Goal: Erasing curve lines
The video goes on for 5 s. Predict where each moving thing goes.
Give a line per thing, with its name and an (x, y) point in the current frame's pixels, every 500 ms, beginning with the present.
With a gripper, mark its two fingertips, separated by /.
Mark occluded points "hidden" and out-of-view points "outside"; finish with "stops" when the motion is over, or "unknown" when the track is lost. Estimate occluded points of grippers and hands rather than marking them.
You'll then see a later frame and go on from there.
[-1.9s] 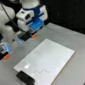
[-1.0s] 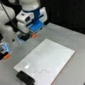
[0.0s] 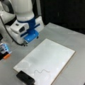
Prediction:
gripper: (27, 45)/(37, 39) (23, 51)/(33, 44) (21, 54)/(31, 47) (19, 60)/(29, 52) (18, 63)/(28, 55) (18, 66)/(28, 57) (18, 69)/(28, 60) (18, 72)/(27, 62) (18, 74)/(27, 64) (19, 79)/(28, 68) (19, 80)/(28, 69)

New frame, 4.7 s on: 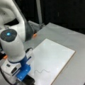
black whiteboard eraser: (26, 78) (26, 78) (26, 78) (26, 78) (26, 78) (26, 78) (26, 78) (26, 78) (26, 78) (26, 74) (26, 72)
gripper: (19, 79)/(28, 69) (19, 80)/(28, 69) (19, 82)/(28, 72) (19, 84)/(28, 74) (19, 84)/(28, 74) (20, 84)/(29, 74) outside/(29, 75) (22, 84)/(29, 75) (24, 82)/(29, 76) (23, 80)/(28, 74) (23, 74)/(29, 69)

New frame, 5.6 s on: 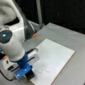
black whiteboard eraser: (27, 71) (28, 70) (30, 68) (31, 68) (32, 69) (33, 70) (35, 70) (37, 71) (39, 71) (42, 71) (46, 69)
gripper: (24, 73)/(31, 68) (25, 71)/(32, 68) (27, 68)/(34, 65) (28, 69)/(35, 66) (29, 70)/(36, 68) (32, 70)/(38, 68) (32, 71)/(38, 68) (35, 72)/(41, 70) (37, 72)/(43, 70) (40, 71)/(46, 69) (43, 70)/(49, 68)

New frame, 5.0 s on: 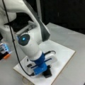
black whiteboard eraser: (46, 69) (49, 69) (51, 68) (53, 67) (49, 64) (39, 67) (30, 70) (27, 72) (24, 75) (24, 76) (25, 77)
gripper: (43, 70)/(49, 68) (47, 70)/(54, 67) (50, 70)/(56, 67) (51, 68)/(57, 66) (46, 64)/(53, 62) (36, 67)/(43, 64) (27, 72)/(34, 67) (24, 75)/(30, 69) (20, 80)/(26, 74) (21, 81)/(27, 75) (22, 82)/(27, 75)

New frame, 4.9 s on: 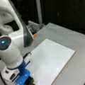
black whiteboard eraser: (25, 77) (25, 78) (26, 78) (26, 79) (27, 79) (27, 79) (27, 81) stops
gripper: (22, 82)/(27, 75) (22, 83)/(28, 76) (23, 83)/(28, 76) (24, 83)/(29, 77) (24, 84)/(30, 77) (25, 84)/(30, 77) outside/(31, 77) outside/(32, 75) outside/(32, 75) outside/(32, 75) outside/(31, 75)

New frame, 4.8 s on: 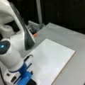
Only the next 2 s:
gripper: outside/(31, 75) (21, 83)/(31, 73) (20, 80)/(31, 70) (26, 74)/(36, 65) (31, 71)/(40, 62)

